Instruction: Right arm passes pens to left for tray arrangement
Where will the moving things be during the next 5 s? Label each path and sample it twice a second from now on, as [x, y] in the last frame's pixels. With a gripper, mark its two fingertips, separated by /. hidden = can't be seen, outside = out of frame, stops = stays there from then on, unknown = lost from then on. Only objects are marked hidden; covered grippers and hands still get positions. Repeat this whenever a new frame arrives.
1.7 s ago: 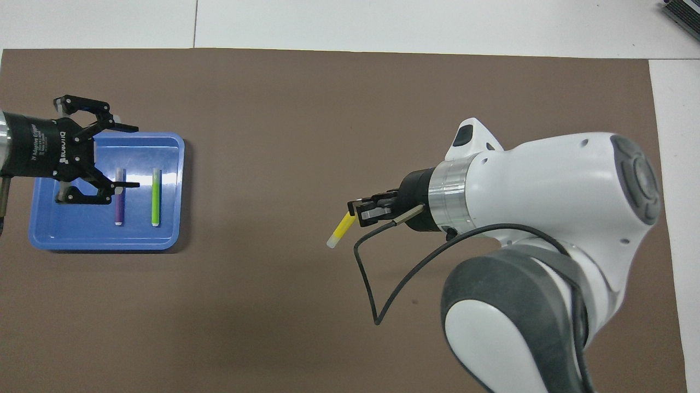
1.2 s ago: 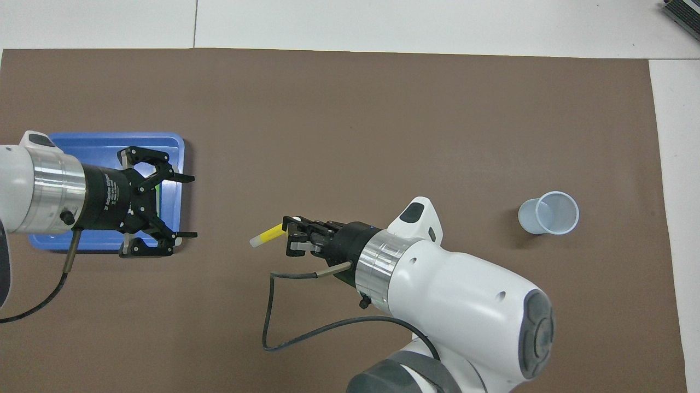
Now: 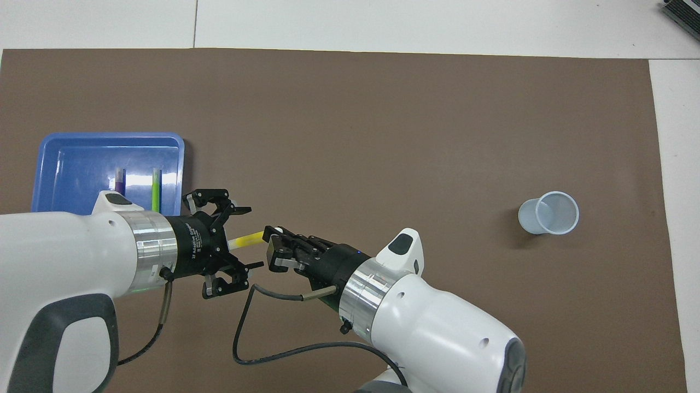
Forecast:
yellow pen: [261, 236] [261, 236] [263, 237] [263, 238] [258, 236] [224, 235] [169, 238] [111, 243] [72, 236] [69, 216] [76, 204]
robot's left gripper: [246, 211]/[257, 261] [256, 221]/[264, 255] [260, 233]/[262, 242] [258, 233]/[260, 243] [256, 232]/[257, 242] [236, 226]/[236, 236] [183, 234]/[180, 243] [111, 248]/[104, 253] [79, 237]/[71, 239] [75, 216]/[67, 217] [82, 205]/[74, 205]
robot's right gripper: [275, 233]/[266, 233] [275, 233]/[267, 233] [276, 233]/[267, 233] [274, 235]/[265, 235] [272, 236]/[263, 236] [293, 231]/[259, 230] [344, 232]/[300, 240] [414, 240]/[370, 257] [473, 230]/[429, 249] [528, 196]/[481, 213] [523, 189]/[477, 209]

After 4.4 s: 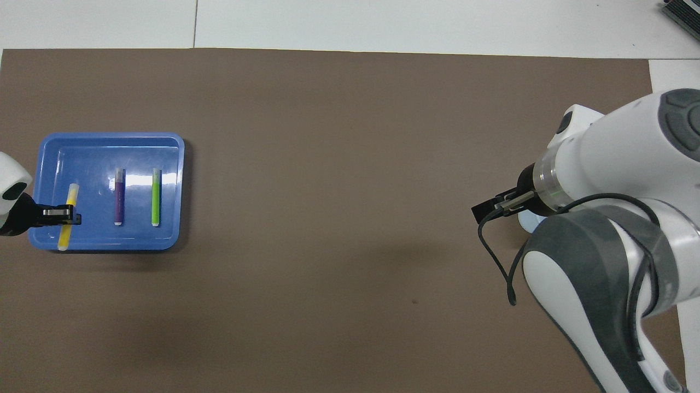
yellow pen: [68, 217] [75, 205] [77, 196] [82, 192] stops
robot's left gripper: [75, 219]/[67, 220] [82, 206]/[74, 206] [83, 197]/[75, 198] [89, 194]/[82, 194] [93, 190]/[77, 191] [98, 185]/[58, 186] [80, 174]/[38, 176] [60, 165]/[11, 167] [50, 158]/outside [55, 166]/outside [88, 165]/[27, 169]
robot's right gripper: [526, 201]/[479, 219] [521, 187]/[475, 208] [529, 201]/[483, 221] [534, 206]/[488, 225] [547, 190]/[499, 207] [565, 184]/[514, 199] [623, 181]/[568, 188] [652, 182]/[597, 185] [648, 178]/[593, 182] stops

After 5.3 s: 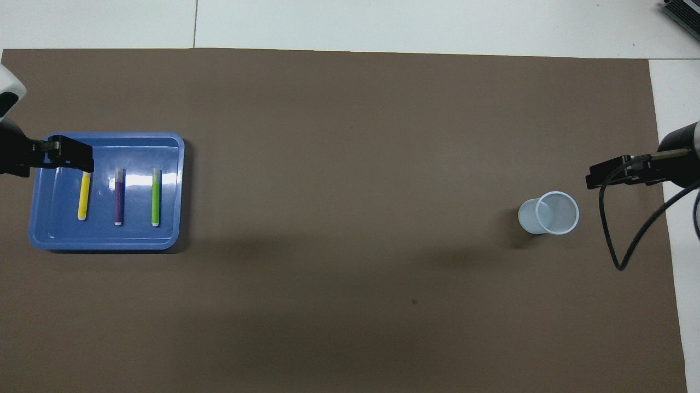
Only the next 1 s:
robot's left gripper: [81, 164]/[19, 170] [85, 169]/[26, 174] [97, 173]/[40, 176]

